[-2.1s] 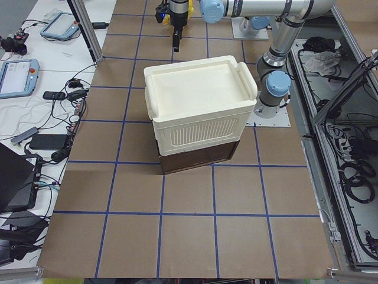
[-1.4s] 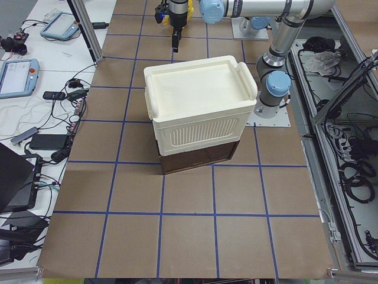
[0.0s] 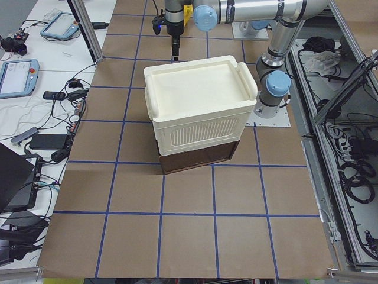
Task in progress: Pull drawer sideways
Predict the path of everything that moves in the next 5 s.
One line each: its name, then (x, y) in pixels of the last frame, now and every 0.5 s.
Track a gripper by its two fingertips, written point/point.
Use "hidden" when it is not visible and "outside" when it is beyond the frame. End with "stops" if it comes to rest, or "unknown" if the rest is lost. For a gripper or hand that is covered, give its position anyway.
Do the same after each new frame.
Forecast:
black robot gripper: (176, 60)/(176, 56) (175, 68)/(175, 64) (175, 74)/(175, 70) (175, 81)/(175, 76) (175, 89)/(175, 85) (175, 94)/(175, 89) (175, 94)/(175, 89) (176, 94)/(176, 90) (176, 96)/(176, 91) (177, 98)/(177, 93) (177, 99)/(176, 94)

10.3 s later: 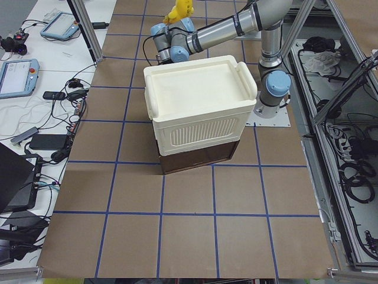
black robot gripper: (177, 90)/(177, 88) (176, 87)/(176, 85) (176, 84)/(176, 82) (176, 82)/(176, 80) (176, 82)/(176, 78) (176, 80)/(176, 76) (176, 75)/(176, 71) (176, 66)/(176, 62) (172, 52)/(172, 48) (171, 47)/(171, 43) (172, 47)/(172, 43)

